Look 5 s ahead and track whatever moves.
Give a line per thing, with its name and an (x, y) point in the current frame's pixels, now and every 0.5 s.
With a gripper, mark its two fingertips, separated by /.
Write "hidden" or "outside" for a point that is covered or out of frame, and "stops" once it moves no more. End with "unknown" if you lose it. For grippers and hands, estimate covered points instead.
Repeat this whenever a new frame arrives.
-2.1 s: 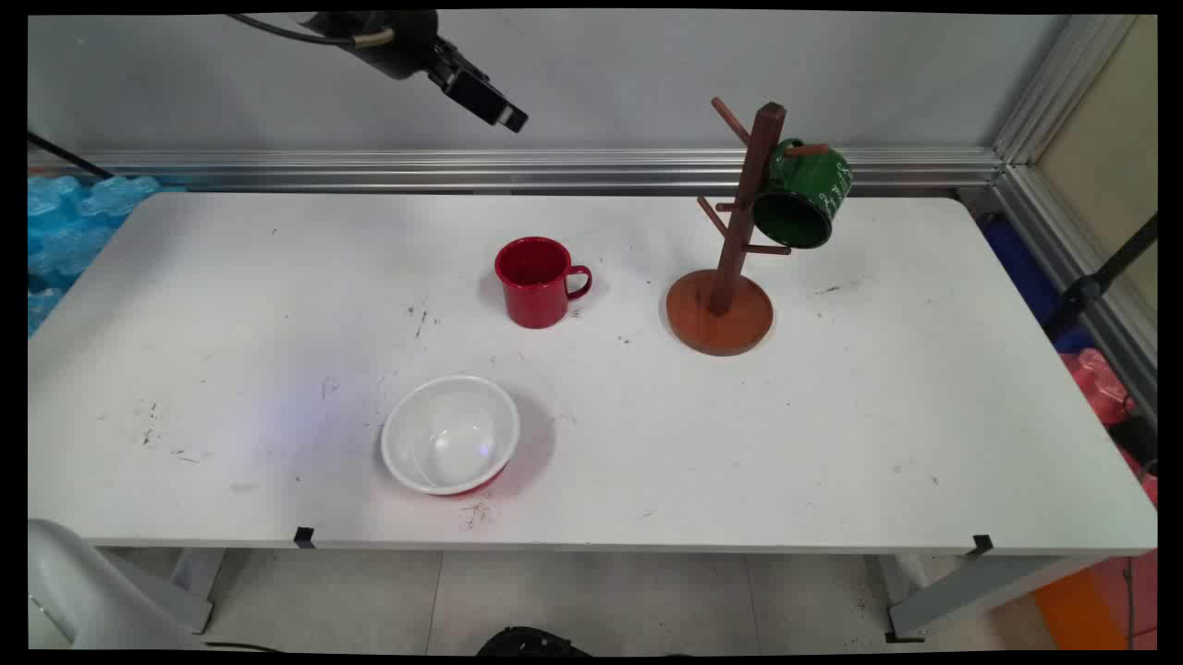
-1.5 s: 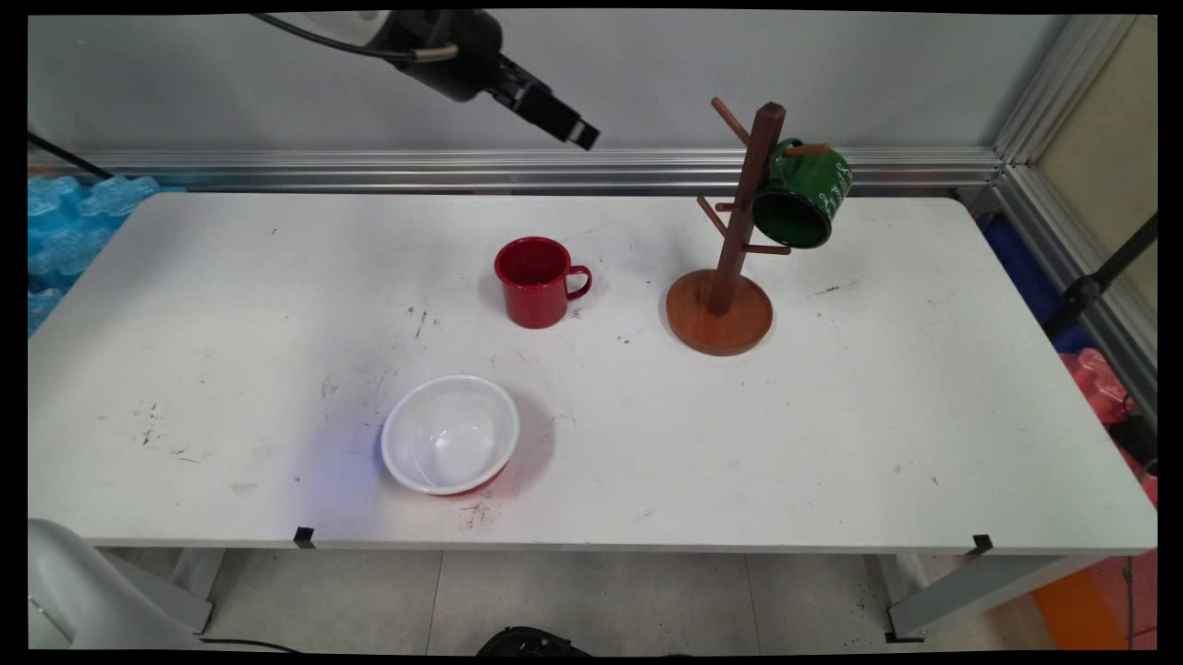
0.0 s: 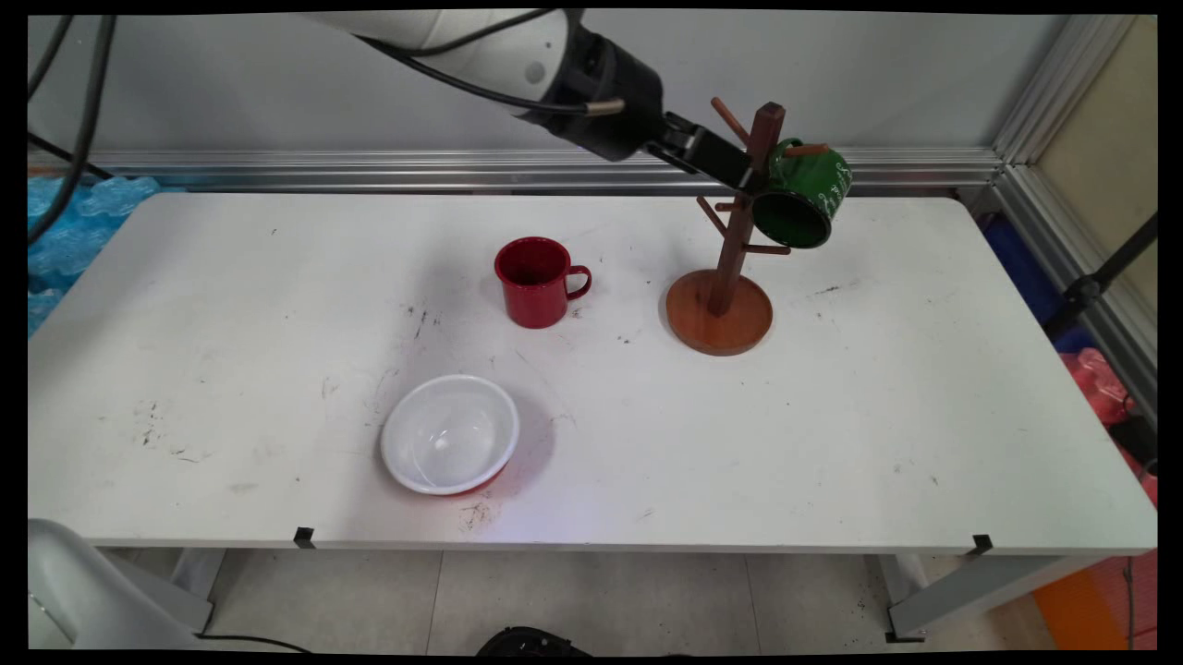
robot gripper: (760, 185)/(745, 174) (799, 186)/(783, 175) (823, 190)/(805, 179) (841, 196)/(818, 184) (856, 202)/(827, 189) (866, 204)/(830, 193) (875, 207)/(833, 197) (880, 212)/(832, 201) stops

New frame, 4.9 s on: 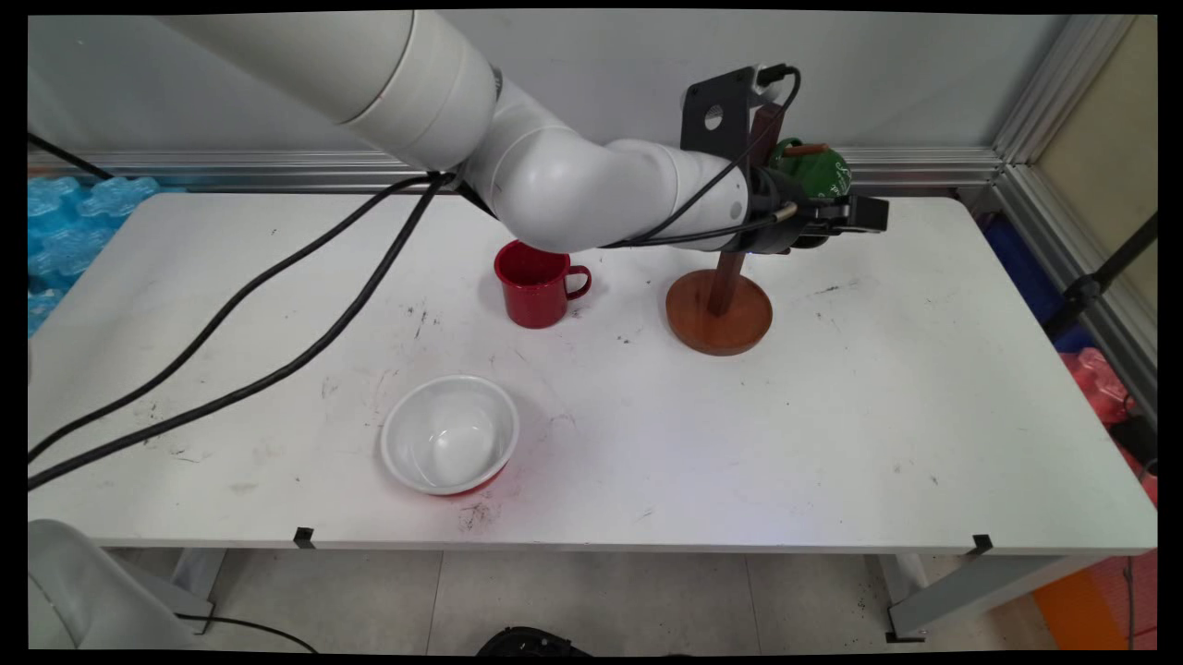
robot gripper: (885, 214)/(824, 205) (863, 213)/(845, 207) (860, 214)/(845, 209) (867, 211)/(852, 207) (867, 205)/(852, 202) (865, 198)/(850, 196) (866, 189)/(851, 188) (867, 180)/(852, 181) (864, 174)/(850, 177) (861, 170)/(846, 173) (847, 167)/(834, 170)

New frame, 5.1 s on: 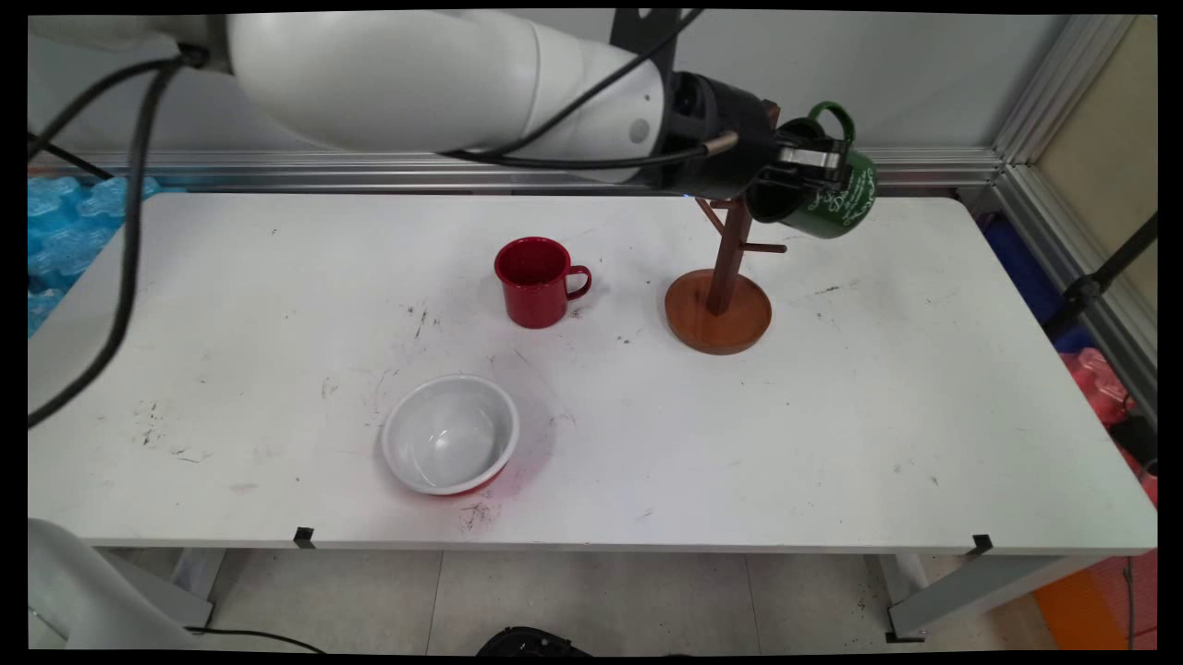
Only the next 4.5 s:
green mug: (813, 177) (773, 176) (719, 188) (664, 215) (626, 243) (604, 276) (588, 316) (579, 344) (578, 356) (577, 362)
robot gripper: (845, 166)/(832, 170) (796, 173)/(787, 173) (734, 190)/(728, 187) (669, 228)/(667, 222) (627, 263)/(628, 255) (600, 301)/(602, 291) (580, 345)/(584, 334) (573, 376)/(577, 363) (573, 393)/(577, 377) (571, 403)/(577, 379)

